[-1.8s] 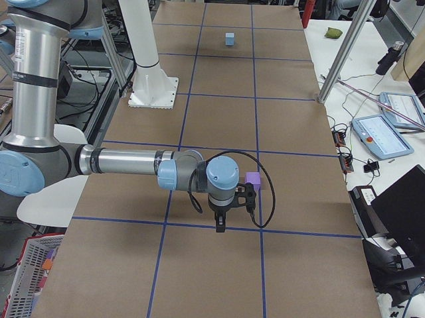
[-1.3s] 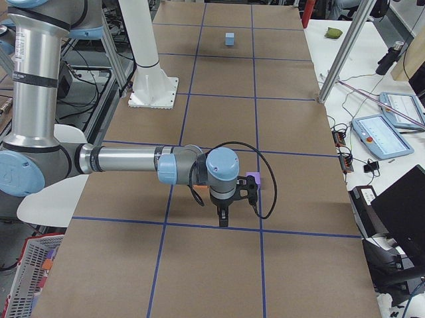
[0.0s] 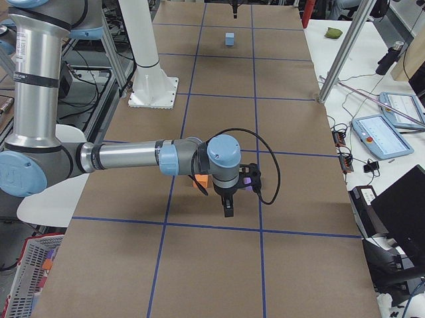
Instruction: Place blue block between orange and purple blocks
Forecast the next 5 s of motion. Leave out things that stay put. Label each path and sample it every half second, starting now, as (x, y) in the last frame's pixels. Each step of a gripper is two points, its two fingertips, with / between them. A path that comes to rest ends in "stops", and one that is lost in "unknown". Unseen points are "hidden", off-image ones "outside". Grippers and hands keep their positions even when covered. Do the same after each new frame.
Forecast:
blue block: (230, 39) (230, 39) (230, 39) (230, 39) (230, 39) (235, 44) (237, 57) (237, 73) (237, 89) (236, 95) (236, 95)
robot's left gripper: (236, 13)/(235, 19) (234, 27)/(234, 33) (233, 31)/(232, 37) (229, 36)/(229, 42) (229, 38)/(229, 42) (235, 40)/(235, 44) (235, 65)/(235, 69) (237, 84)/(236, 90) (235, 92)/(234, 98) (236, 90)/(235, 97) (237, 82)/(236, 91)
robot's right gripper: (225, 189)/(228, 213) (225, 187)/(228, 210) (226, 186)/(230, 209) (226, 186)/(230, 209) (225, 186)/(229, 209) (222, 190)/(225, 213) (222, 188)/(226, 211) (223, 186)/(227, 209) (228, 176)/(230, 199) (234, 159)/(236, 181) (237, 131)/(237, 152)

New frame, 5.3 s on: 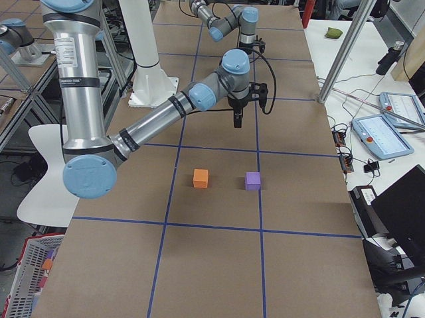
blue block: hidden hidden hidden (236, 95) (236, 95) (236, 95) (236, 95) (236, 95) (234, 88) (233, 88) (232, 103)
robot's left gripper: (242, 69)/(242, 76) (247, 47)/(246, 54) (250, 28)/(248, 35) (251, 23)/(249, 29) stops
robot's right gripper: (240, 107)/(239, 125) (236, 70)/(235, 82) (231, 71)/(232, 81) (234, 80)/(233, 91) (235, 85)/(235, 94) (236, 88)/(236, 98) (237, 91)/(237, 100) (238, 93)/(238, 100) (234, 85)/(233, 91) (236, 86)/(236, 93) (234, 101)/(234, 109)

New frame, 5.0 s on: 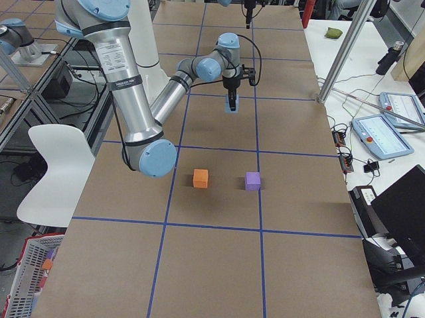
blue block: (232, 103) (234, 129) (235, 154) (232, 167) (228, 174) (227, 176) (225, 177) (224, 178) (224, 178) hidden hidden
robot's left gripper: (250, 22)/(248, 29) (249, 22)/(247, 28) (249, 22)/(247, 28) (249, 22)/(247, 28) (249, 22)/(247, 29) (249, 22)/(247, 29) (249, 22)/(247, 29) (249, 22)/(247, 29) (249, 19)/(247, 25) (251, 2)/(247, 9) outside
robot's right gripper: (233, 102)/(233, 111) (233, 129)/(234, 139) (237, 153)/(238, 164) (236, 169)/(236, 179) (230, 172)/(230, 182) (227, 173)/(227, 184) (226, 174)/(226, 186) (227, 167)/(228, 183) (234, 156)/(234, 174) (228, 177)/(232, 198) (216, 192)/(219, 215)

